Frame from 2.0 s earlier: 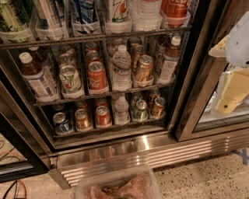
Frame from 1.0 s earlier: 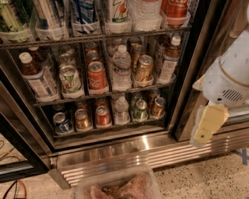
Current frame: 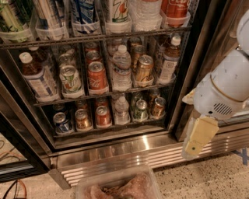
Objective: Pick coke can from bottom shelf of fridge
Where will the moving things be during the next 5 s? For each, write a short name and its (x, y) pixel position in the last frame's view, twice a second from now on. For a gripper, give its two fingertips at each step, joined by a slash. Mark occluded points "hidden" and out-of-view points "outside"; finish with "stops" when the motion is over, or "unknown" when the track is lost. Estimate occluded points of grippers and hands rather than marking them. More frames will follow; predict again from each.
robot gripper with yellow fingers: (188, 157)/(183, 100) (160, 175)/(167, 122) (147, 185)/(158, 134) (141, 190)/(153, 143) (136, 196)/(147, 151) (124, 197)/(142, 162) (119, 192)/(142, 159) (117, 190)/(140, 159) (113, 183)/(136, 156) (110, 173)/(134, 151) (110, 168)/(134, 147)

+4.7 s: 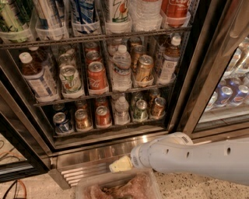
robot gripper with yellow fingers: (110, 169)/(134, 148) (110, 167)/(134, 147) (108, 163)/(132, 143) (104, 160)/(128, 140) (98, 160)/(122, 139) (96, 154)/(121, 135) (95, 149)/(120, 131) (94, 144)/(120, 128) (93, 140)/(119, 127) (93, 137)/(119, 125) (92, 134)/(118, 123)

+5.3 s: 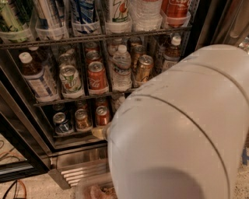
red coke can: (103, 116) (103, 116) (103, 116) (103, 116) (102, 116) (102, 116) (102, 116) (103, 116) (104, 116) (104, 121) (103, 128)
red coke can: (102, 106) (102, 106) (102, 106) (102, 106) (102, 106) (102, 106) (102, 106) (103, 105) (103, 105) (102, 107) (103, 112)
robot gripper with yellow fingers: (92, 131)/(118, 121) (92, 127)/(118, 118) (92, 124)/(118, 115) (91, 121)/(117, 112) (87, 117)/(113, 109) (88, 116)/(112, 109) (90, 115)/(110, 110) (92, 114)/(111, 111) (94, 114)/(112, 112) (94, 118)/(112, 116) (94, 123)/(111, 122)

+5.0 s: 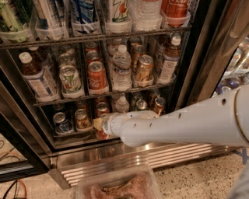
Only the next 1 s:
red coke can: (103, 128) (101, 139) (100, 150)
robot gripper with yellow fingers: (94, 123)/(111, 122) (93, 131)/(110, 131) (91, 139)/(109, 140)

